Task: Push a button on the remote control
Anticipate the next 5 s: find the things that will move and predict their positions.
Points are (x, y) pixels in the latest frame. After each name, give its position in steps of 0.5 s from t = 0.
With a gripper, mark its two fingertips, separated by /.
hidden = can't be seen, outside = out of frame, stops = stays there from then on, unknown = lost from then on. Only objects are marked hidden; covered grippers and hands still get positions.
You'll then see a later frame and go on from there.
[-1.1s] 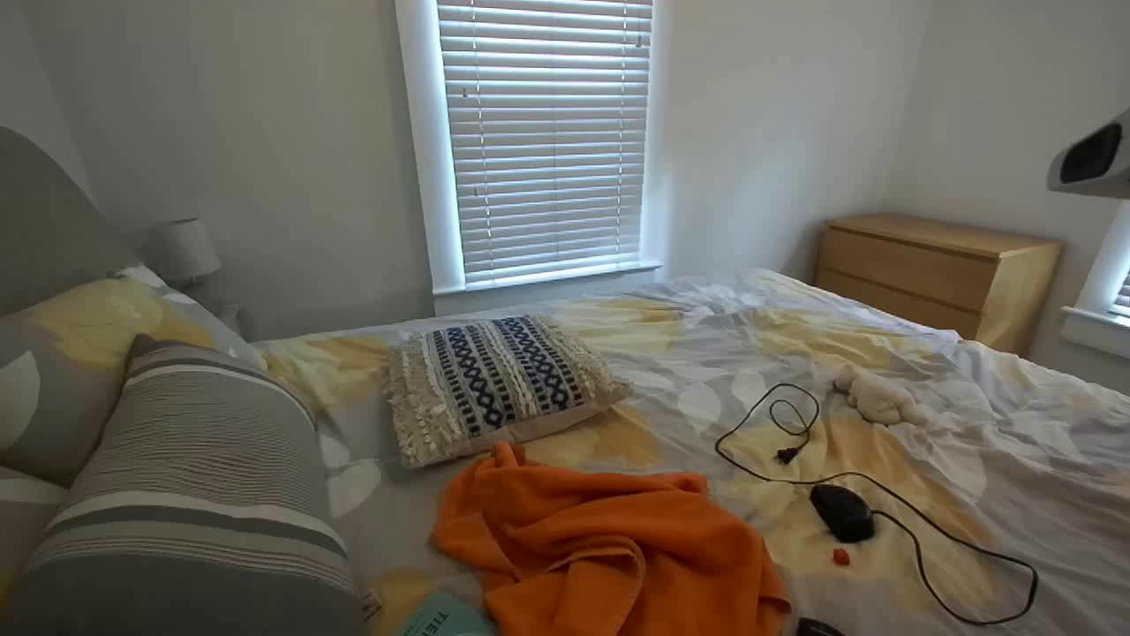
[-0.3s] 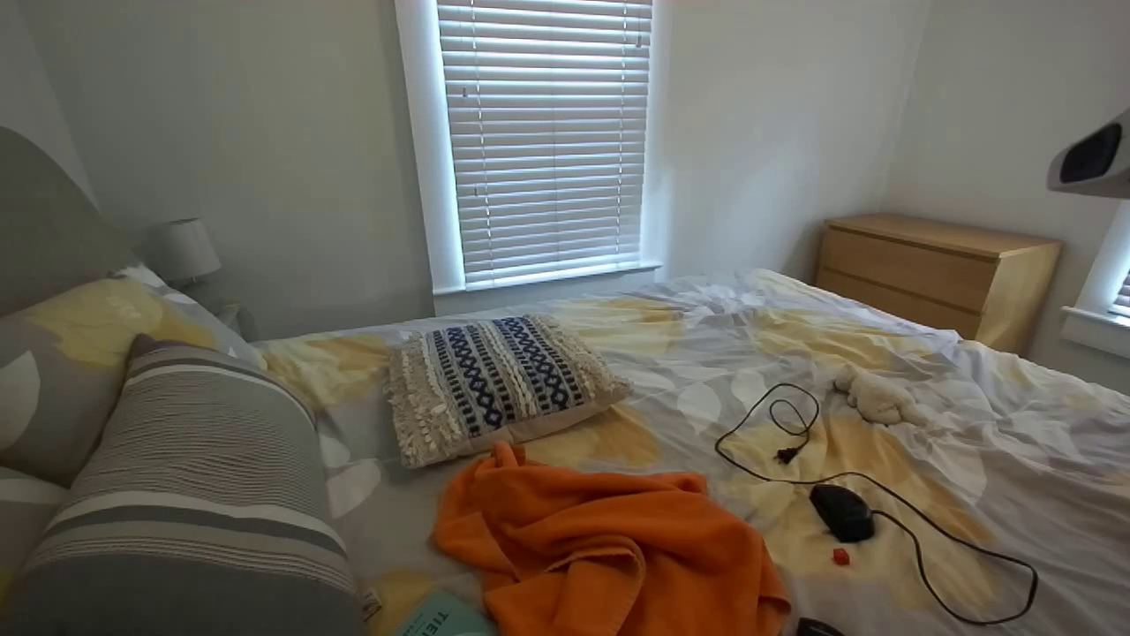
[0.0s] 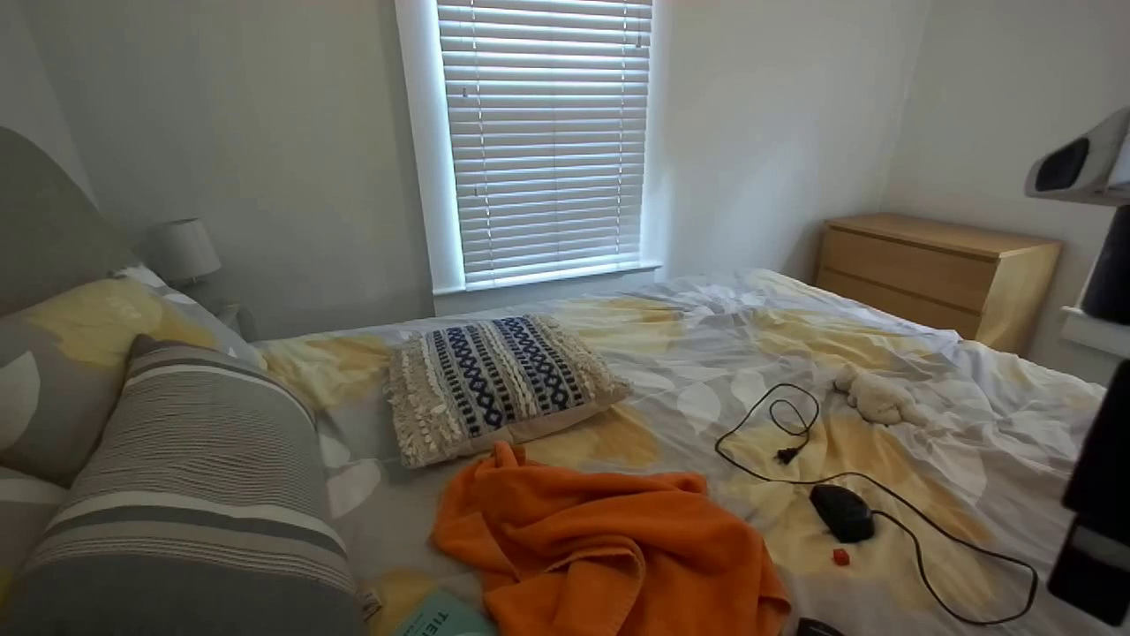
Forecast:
gripper: (1120, 544)/(1086, 605) (1004, 611)/outside outside outside outside outside outside outside outside outside outside

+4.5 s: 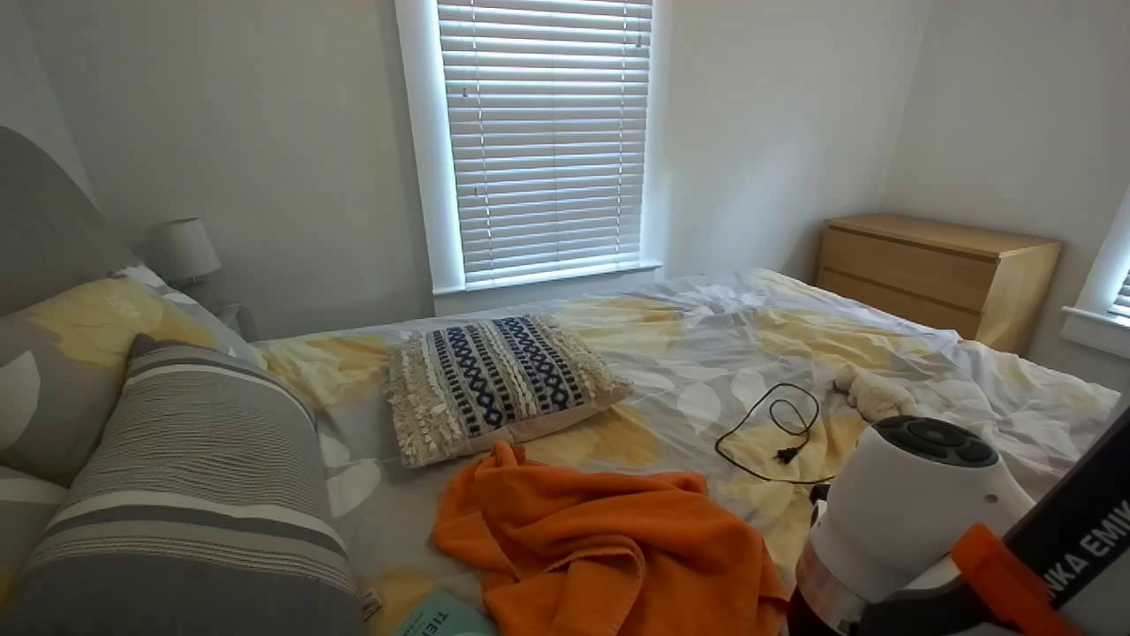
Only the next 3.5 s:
gripper: outside outside outside outside outside outside (826, 631)/outside (892, 564)/(816, 607)

